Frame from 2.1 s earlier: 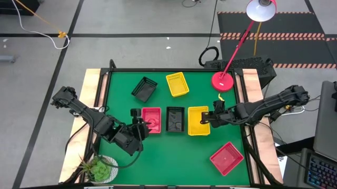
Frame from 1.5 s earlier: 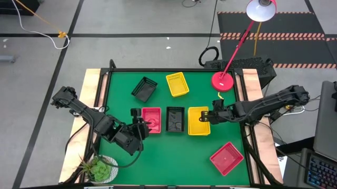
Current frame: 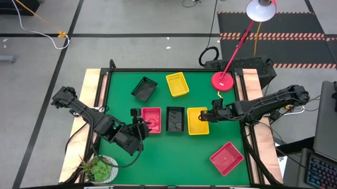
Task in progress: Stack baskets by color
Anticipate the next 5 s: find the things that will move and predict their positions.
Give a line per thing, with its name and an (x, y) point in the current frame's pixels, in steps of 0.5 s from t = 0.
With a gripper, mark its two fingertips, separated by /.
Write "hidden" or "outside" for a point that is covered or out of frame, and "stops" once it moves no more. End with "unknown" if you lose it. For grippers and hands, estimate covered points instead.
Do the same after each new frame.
robot's left gripper: (151, 123)/(152, 129) (151, 123)/(152, 129) (152, 124)/(152, 129) (152, 124)/(152, 129) (152, 123)/(152, 129) (156, 117)/(157, 123) (154, 115)/(154, 120) (150, 117)/(150, 123) stops
robot's right gripper: (204, 117)/(205, 117) (203, 117)/(205, 117) (204, 119)/(206, 119) (207, 126)/(209, 126) (197, 128)/(198, 126) (191, 121)/(191, 118) (194, 120)/(194, 120) (198, 131)/(198, 130) (211, 146)/(211, 146) (226, 150)/(225, 147) (227, 146)/(225, 138)

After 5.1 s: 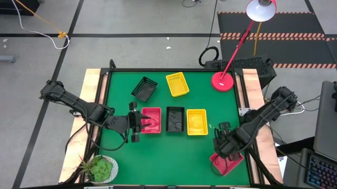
pink basket: (227, 159) (227, 159) (227, 159) (225, 158) (220, 158) (216, 158) (208, 151) (195, 135) (183, 119) (177, 104) (179, 96)
robot's left gripper: (151, 119)/(152, 124) (151, 119)/(151, 125) (151, 119)/(151, 125) (151, 119)/(151, 125) (152, 119)/(152, 125) (152, 119)/(152, 125) (152, 119)/(152, 125) (152, 119)/(153, 125) (154, 119)/(154, 125) (155, 115)/(155, 121) (163, 105)/(166, 111)
robot's right gripper: (225, 146)/(223, 138) (222, 151)/(219, 143) (222, 151)/(219, 144) (222, 150)/(221, 147) (221, 149)/(221, 148) (222, 150)/(221, 149) (214, 148)/(215, 148) (196, 145)/(196, 145) (184, 121)/(184, 121) (186, 103)/(186, 103) (187, 96)/(187, 96)

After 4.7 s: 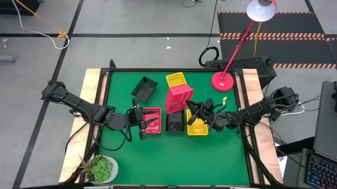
pink basket: (179, 99) (179, 94) (180, 92) (180, 89) (181, 87) (181, 87) (180, 90) (172, 96) (156, 97) (147, 101) (147, 109)
robot's left gripper: (157, 112)/(158, 118) (164, 102)/(170, 110) (165, 94)/(173, 101) (168, 93)/(171, 96) (169, 88)/(172, 90) (171, 88)/(171, 89) (172, 90)/(172, 90) (163, 91)/(164, 91) (149, 92)/(149, 92) (138, 96)/(138, 96) (142, 108)/(142, 108)
robot's right gripper: (186, 100)/(186, 100) (187, 95)/(187, 95) (187, 94)/(187, 94) (188, 92)/(188, 92) (188, 92)/(188, 92) (186, 94)/(187, 93) (183, 97)/(188, 92) (181, 111)/(186, 103) (181, 129)/(183, 119) (182, 131)/(183, 120) (182, 135)/(183, 125)

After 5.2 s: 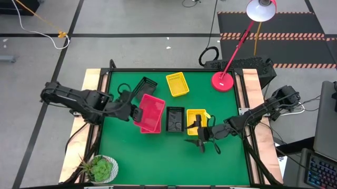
pink basket: (150, 112) (148, 115) (150, 118) stops
robot's left gripper: (142, 110)/(142, 110) (139, 113)/(139, 113) (141, 116)/(141, 116) (142, 117)/(142, 117) (143, 117)/(143, 117) (143, 118)/(144, 118) (143, 118)/(145, 118) (141, 116)/(146, 117) (143, 114)/(146, 117) (151, 112)/(153, 117) (148, 112)/(150, 117)
robot's right gripper: (183, 139)/(182, 129) (184, 143)/(183, 132) (184, 143)/(183, 132) (185, 144)/(183, 133) (185, 144)/(183, 133) (185, 144)/(183, 133) (185, 144)/(183, 133) (185, 144)/(183, 133) (184, 143)/(183, 133) (182, 135)/(182, 125) (179, 131)/(180, 120)

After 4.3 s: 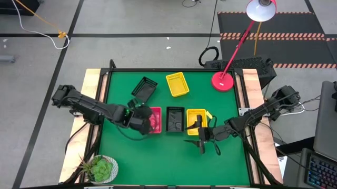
robot's left gripper: (148, 111)/(150, 116) (150, 113)/(152, 118) (148, 111)/(150, 116) (148, 110)/(150, 115) (147, 105)/(149, 109) (138, 98)/(140, 103) (138, 99)/(138, 103) (138, 94)/(137, 101) (139, 97)/(138, 100) stops
robot's right gripper: (183, 139)/(183, 129) (179, 130)/(180, 120) (182, 125)/(184, 116) (189, 120)/(191, 111) (193, 123)/(195, 113) (194, 125)/(195, 116) stops

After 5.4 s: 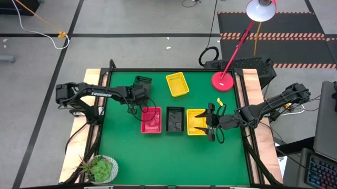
black basket: (141, 88) (141, 87) (149, 87) (157, 87) (166, 99) (174, 111) (174, 111) (174, 111) (175, 112) stops
robot's left gripper: (139, 98)/(139, 99) (139, 97)/(139, 98) (142, 90)/(142, 90) (154, 97)/(154, 97) (166, 116)/(166, 116) (168, 123)/(168, 123) (168, 122)/(168, 122) (168, 122)/(167, 122) (168, 122)/(168, 122) (169, 119)/(167, 124) (157, 114)/(159, 123)
robot's right gripper: (194, 127)/(195, 117) (194, 127)/(195, 117) (194, 126)/(195, 117) (192, 124)/(194, 114) (188, 121)/(190, 111) (178, 129)/(176, 119) (179, 124)/(177, 119) (180, 120)/(178, 116) (182, 119)/(182, 118) (184, 118)/(184, 118) (185, 118)/(185, 118)

